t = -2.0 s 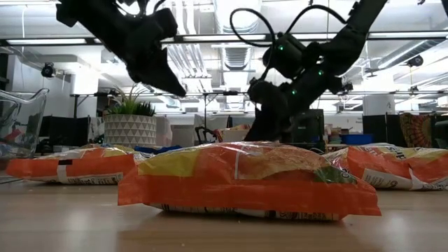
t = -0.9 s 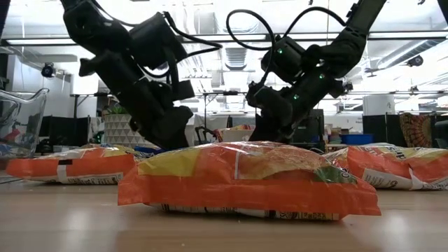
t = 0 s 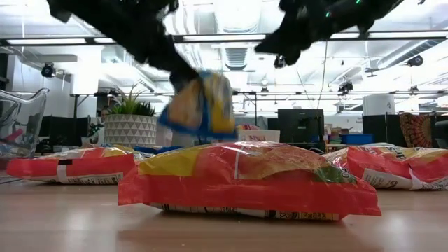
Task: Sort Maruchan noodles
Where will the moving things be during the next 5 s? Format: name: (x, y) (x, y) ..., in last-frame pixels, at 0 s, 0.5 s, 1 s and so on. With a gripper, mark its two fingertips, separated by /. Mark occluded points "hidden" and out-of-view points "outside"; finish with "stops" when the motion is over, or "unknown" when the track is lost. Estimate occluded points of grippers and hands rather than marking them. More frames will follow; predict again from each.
robot's left gripper: (197, 73)/(197, 73) outside outside outside outside outside outside outside (107, 10)/(107, 10) (136, 115)/(136, 115) (134, 141)/(134, 141)
robot's right gripper: (257, 49)/(257, 49) (271, 43)/(271, 43) (271, 46)/(271, 46) (270, 44)/(270, 44) (269, 43)/(269, 43) (269, 42)/(269, 42) (269, 42)/(269, 42) (269, 42)/(269, 42) (267, 52)/(267, 52) (267, 82)/(267, 82) (267, 81)/(267, 81)

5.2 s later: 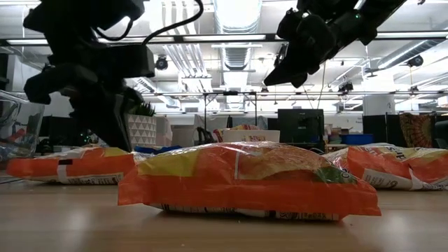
orange noodle packet: (77, 165) (79, 165) (92, 163) (147, 157) (174, 161) (175, 161) (175, 161) (178, 159) (186, 153) (196, 137) (233, 76)
robot's left gripper: (128, 151)/(128, 151) (160, 128)/(160, 128) (127, 153)/(127, 153) (185, 143)/(185, 143) (161, 138)/(161, 138) (154, 150)/(154, 150) (154, 159)/(154, 159) (160, 165)/(160, 165) (167, 160)/(167, 160) (172, 110)/(172, 110) (170, 41)/(170, 41)
robot's right gripper: (267, 81)/(267, 81) (272, 86)/(272, 86) (300, 100)/(300, 100) (289, 92)/(289, 92) (281, 99)/(281, 99) (253, 119)/(256, 124) (220, 129)/(237, 149) (191, 139)/(209, 163) (189, 144)/(197, 156) (204, 125)/(205, 127) (239, 59)/(239, 61)

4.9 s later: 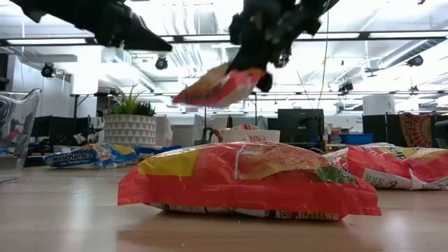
orange noodle packet: (220, 87) (286, 30) hidden hidden hidden hidden hidden hidden hidden hidden hidden
robot's left gripper: (171, 48)/(171, 48) (171, 38)/(171, 38) (174, 28)/(174, 28) (174, 29)/(174, 29) (174, 29)/(174, 29) (174, 31)/(174, 31) (174, 31)/(174, 31) (174, 31)/(174, 31) (174, 31)/(174, 31) (173, 33)/(173, 33) (173, 36)/(173, 36)
robot's right gripper: (231, 75)/(231, 77) (287, 7)/(286, 10) outside outside outside outside outside outside outside outside outside

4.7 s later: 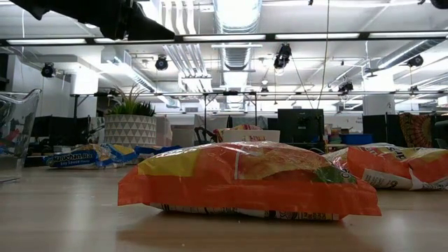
robot's left gripper: (173, 36)/(173, 36) (173, 36)/(173, 36) (173, 34)/(173, 34) (173, 34)/(173, 34) (173, 34)/(173, 34) (174, 34)/(174, 34) (190, 67)/(190, 67) (194, 107)/(194, 107) (191, 129)/(191, 136) (181, 142)/(182, 150) (175, 153)/(175, 157)
robot's right gripper: outside outside outside outside outside (403, 64)/(403, 64) (291, 56)/(291, 56) (284, 49)/(284, 49) (290, 55)/(290, 55) (291, 57)/(291, 57) (292, 60)/(292, 60)

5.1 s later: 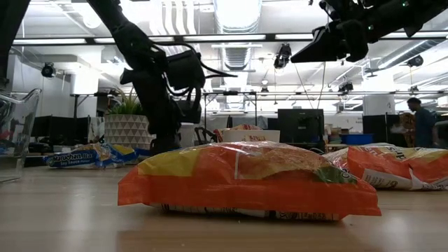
blue noodle packet: (161, 154) (167, 154) (174, 155) (174, 155) (174, 155) (174, 155) (174, 155) (174, 155) (175, 155) (177, 155) (189, 150)
robot's left gripper: (174, 155)/(174, 156) (181, 166)/(181, 166) (206, 138)/(206, 137) (208, 99)/(207, 98) (189, 78)/(190, 77) (184, 107)/(195, 101) (162, 143)/(180, 136) (166, 151)/(182, 141) (172, 163)/(188, 153) (176, 160)/(187, 154) (193, 146)/(193, 146)
robot's right gripper: (292, 60)/(292, 60) (292, 60)/(292, 60) (289, 52)/(289, 52) (284, 16)/(284, 16) (284, 20)/(284, 20) (283, 27)/(283, 27) (284, 35)/(284, 35) (284, 37)/(284, 37) (285, 40)/(285, 40) stops

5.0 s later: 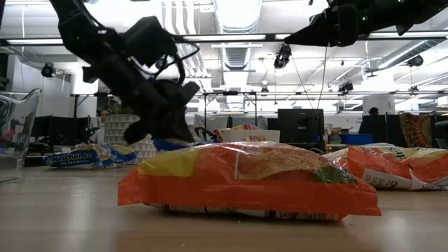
blue noodle packet: (189, 150) (219, 105) (169, 24) (114, 52) (58, 81) (2, 109) hidden hidden hidden hidden hidden
robot's left gripper: (193, 146)/(193, 146) (223, 86)/(223, 86) (174, 5)/(174, 5) outside outside outside outside outside (50, 35)/(50, 35) outside (168, 30)/(168, 30)
robot's right gripper: (285, 41)/(285, 41) (285, 41)/(285, 41) (285, 40)/(285, 40) (284, 37)/(284, 37) (284, 34)/(284, 34) (283, 33)/(283, 33) (283, 33)/(283, 33) (283, 33)/(283, 33) (282, 29)/(282, 29) (292, 71)/(292, 71) (328, 87)/(328, 87)

